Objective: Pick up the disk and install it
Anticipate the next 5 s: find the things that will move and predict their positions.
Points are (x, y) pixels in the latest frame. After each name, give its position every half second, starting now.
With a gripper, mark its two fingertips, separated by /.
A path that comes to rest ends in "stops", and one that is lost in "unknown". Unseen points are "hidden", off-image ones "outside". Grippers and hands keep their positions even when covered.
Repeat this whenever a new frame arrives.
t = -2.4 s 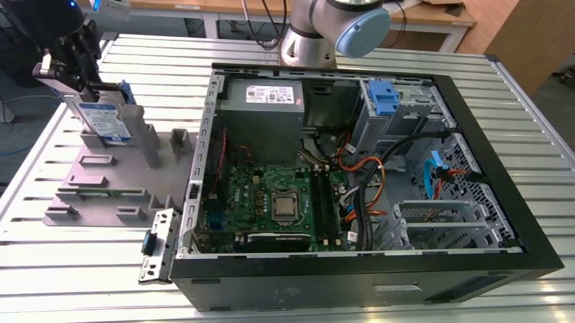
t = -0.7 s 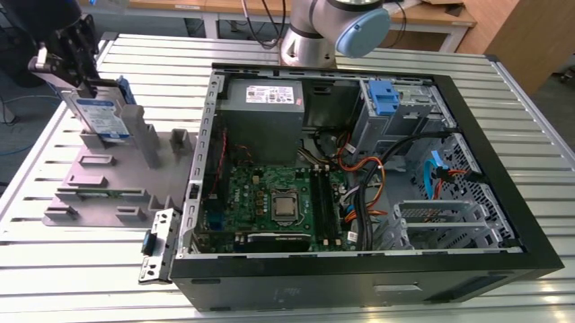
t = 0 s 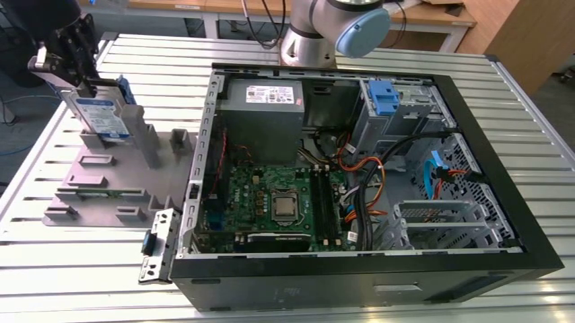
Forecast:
hard disk in blue caddy: (102, 112) (100, 111) (98, 107) (93, 98) (88, 90) (84, 82) (81, 76) (78, 70) (75, 64) (72, 59) (71, 56)
robot gripper: (87, 96)/(91, 86) (86, 95)/(90, 85) (83, 90)/(87, 80) (77, 80)/(81, 70) (71, 70)/(76, 60) (66, 62)/(71, 52) (62, 54)/(67, 44) (57, 47)/(63, 37) (53, 39)/(58, 29) (49, 32)/(54, 22) (47, 28)/(52, 18)

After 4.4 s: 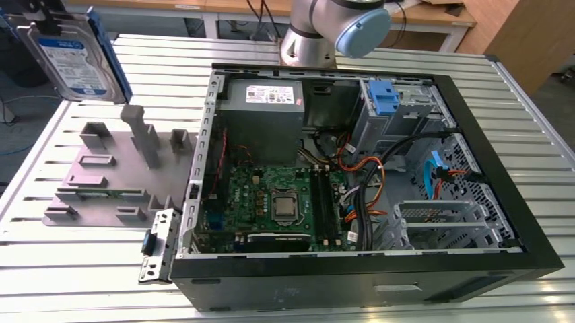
hard disk in blue caddy: (73, 59) (71, 57) (69, 54) (67, 51) (65, 48) (63, 44) (61, 41) (60, 38) (62, 37) (60, 33) (60, 32)
robot gripper: (49, 33)/(55, 23) (47, 29)/(52, 19) (45, 25)/(50, 15) (42, 21)/(48, 11) outside outside outside outside outside outside outside

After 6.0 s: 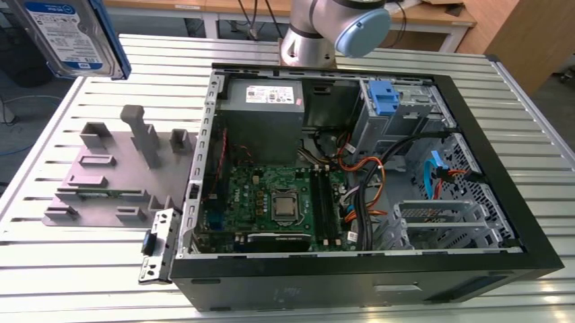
hard disk in blue caddy: (65, 32) (65, 32) (65, 32) (65, 32) (67, 32) (74, 33) (82, 33) (92, 34) (103, 34) (112, 35) (121, 35)

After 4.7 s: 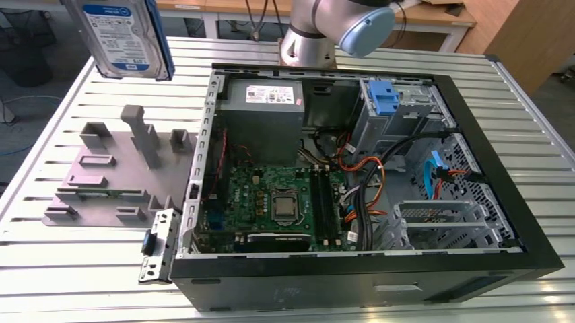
hard disk in blue caddy: (116, 35) (124, 35) (129, 34) (127, 31) (127, 30) (129, 30) (135, 30) (146, 30) (158, 31) (171, 31) (183, 32)

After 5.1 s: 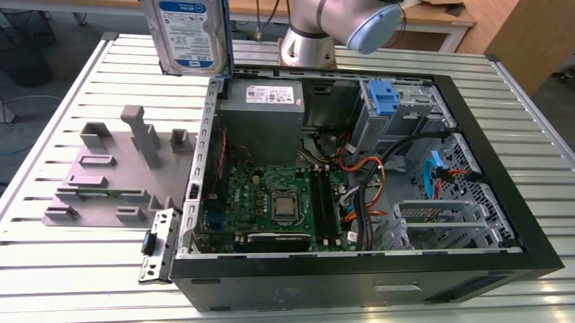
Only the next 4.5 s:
hard disk in blue caddy: (186, 32) (200, 33) (215, 33) (225, 34) (240, 34) (256, 35) (270, 35) (284, 36) (298, 37) (312, 37)

